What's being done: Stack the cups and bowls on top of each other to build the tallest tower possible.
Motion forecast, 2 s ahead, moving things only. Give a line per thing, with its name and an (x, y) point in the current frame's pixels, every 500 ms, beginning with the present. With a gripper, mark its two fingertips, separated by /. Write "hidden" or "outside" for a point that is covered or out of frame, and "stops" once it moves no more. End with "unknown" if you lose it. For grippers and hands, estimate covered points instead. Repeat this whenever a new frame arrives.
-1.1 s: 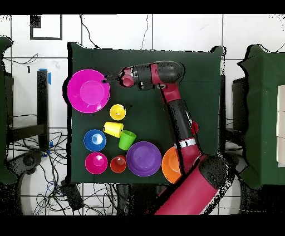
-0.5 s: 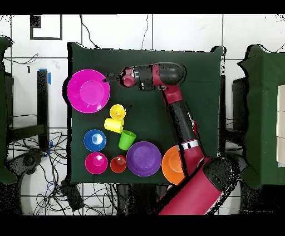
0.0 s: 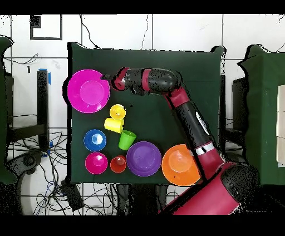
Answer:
gripper: (103, 77)/(103, 76) (101, 79)/(101, 79) (96, 87)/(96, 87) (87, 97)/(87, 97) (95, 106)/(95, 106)

